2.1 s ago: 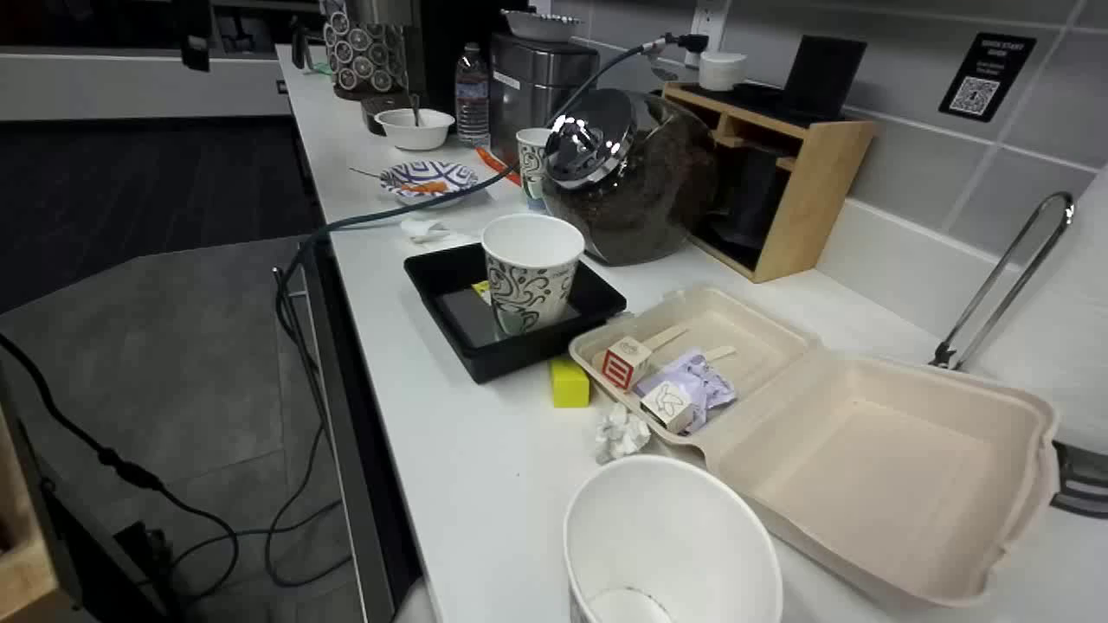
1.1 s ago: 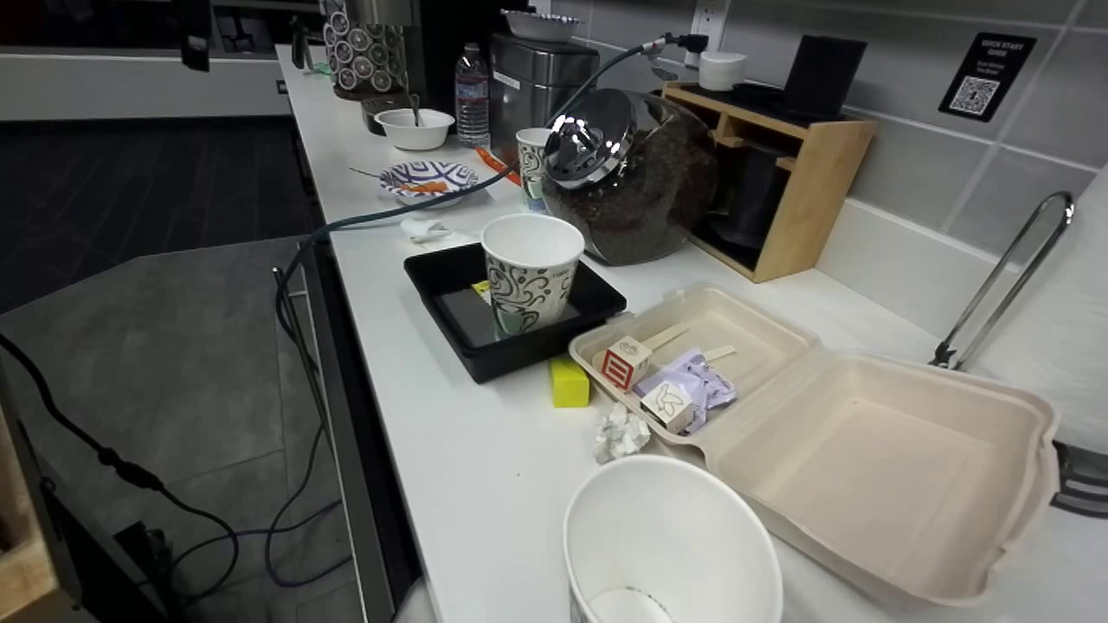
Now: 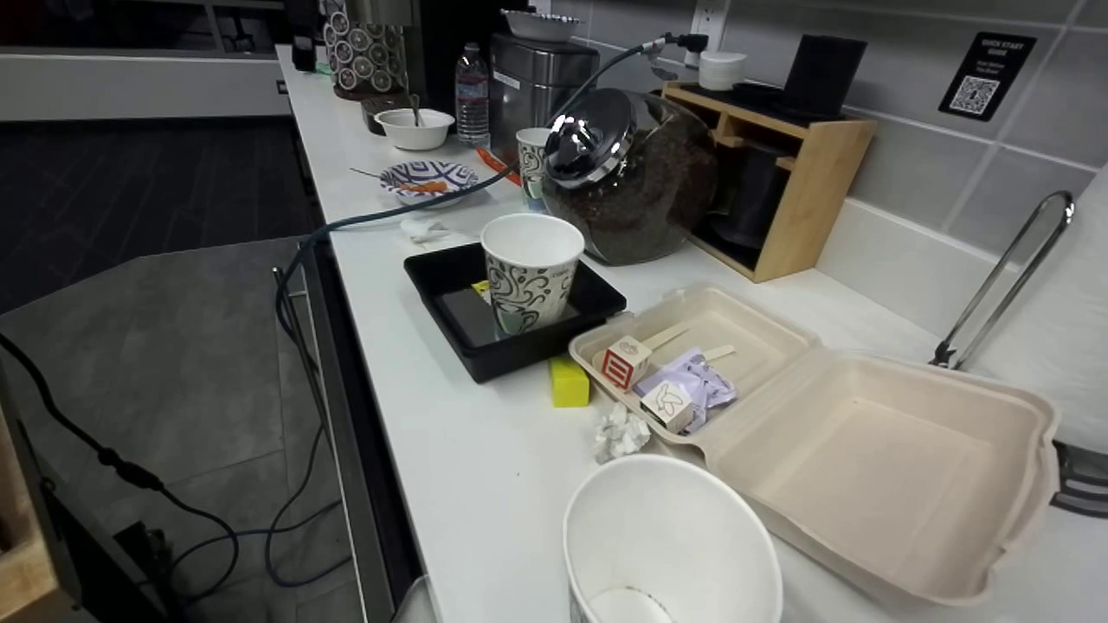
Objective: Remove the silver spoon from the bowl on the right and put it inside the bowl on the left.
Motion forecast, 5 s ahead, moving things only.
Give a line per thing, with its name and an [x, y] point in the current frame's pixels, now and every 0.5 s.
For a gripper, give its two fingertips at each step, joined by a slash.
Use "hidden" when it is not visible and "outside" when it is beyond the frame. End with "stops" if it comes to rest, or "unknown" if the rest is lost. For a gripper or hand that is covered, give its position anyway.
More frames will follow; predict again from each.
silver spoon: [391, 178] [391, 178] [391, 178] [391, 178] [391, 178] [391, 178] [391, 178] [391, 178] [393, 179] [394, 164] [386, 145]
gripper: [307, 72]/[308, 63] [360, 130]/[360, 118] [367, 136]/[363, 125] [387, 160]/[369, 148] [401, 160]/[382, 150] [417, 169]/[397, 157] [409, 184]/[397, 174] [405, 190]/[397, 183] [405, 192]/[403, 190] [411, 175]/[409, 174] [397, 152]/[395, 151]

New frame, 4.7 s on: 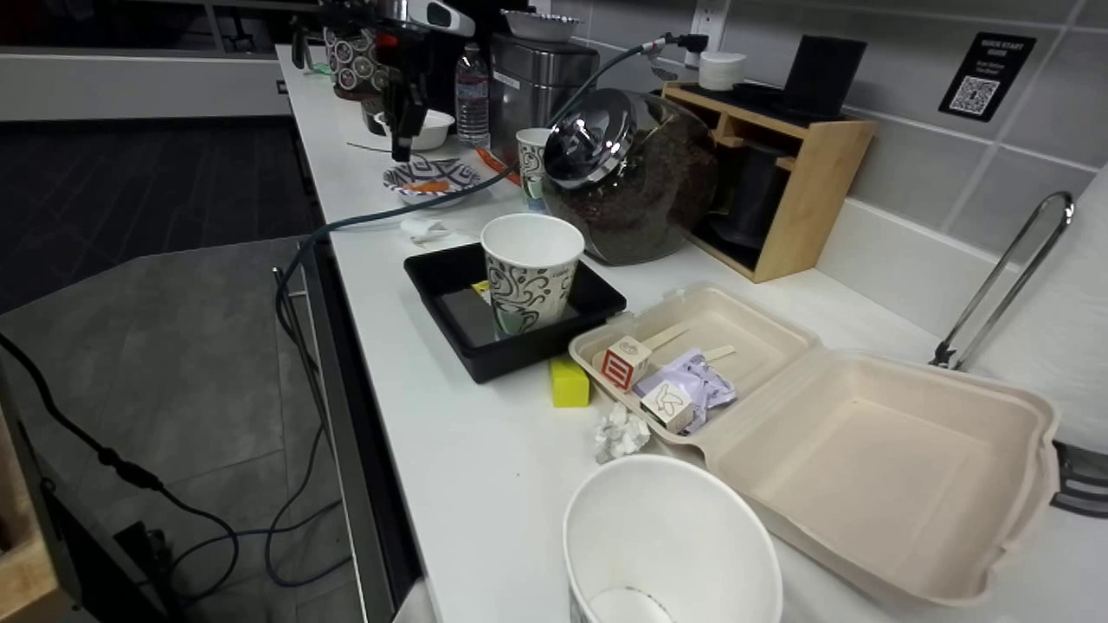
silver spoon: [393, 152] [379, 139] [351, 126] [353, 113] [355, 100] [378, 102] [390, 110] [397, 116] [401, 122] stops
gripper: [404, 162]/[402, 161] [390, 149]/[388, 147] [356, 136]/[352, 135] [343, 124]/[338, 122] [361, 107]/[357, 106] [381, 109]/[377, 108] [394, 115]/[391, 113] [403, 120]/[400, 118] [409, 124]/[400, 121] [417, 110]/[388, 100] [432, 89]/[400, 75]

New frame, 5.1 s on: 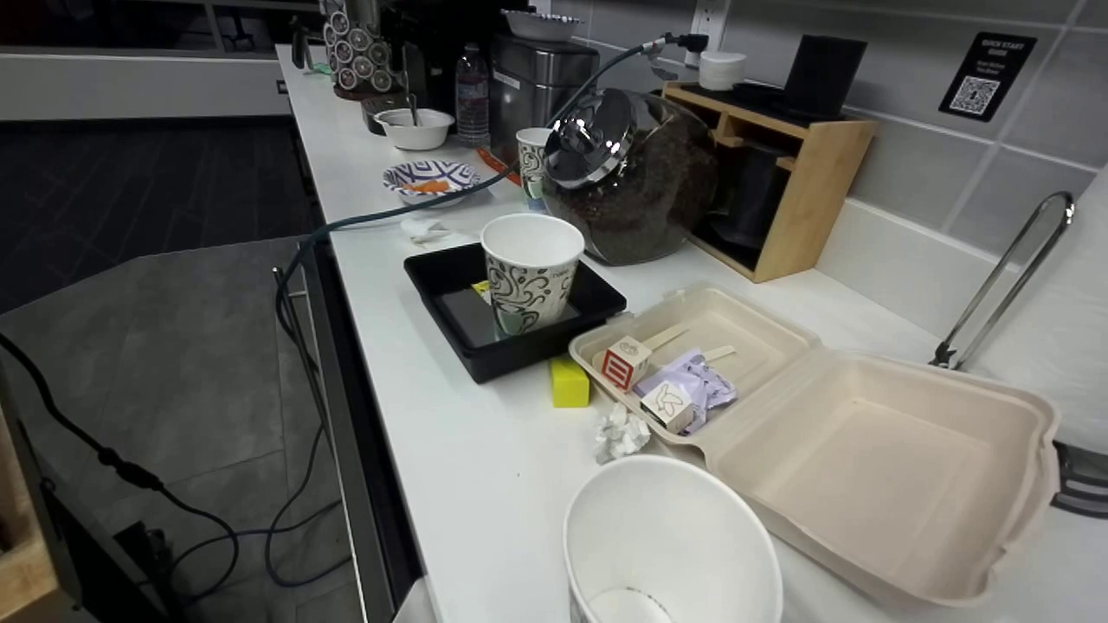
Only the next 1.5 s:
gripper: [433, 87]/[401, 73] [420, 55]/[379, 40] [377, 31]/[327, 15] [333, 33]/[294, 15]

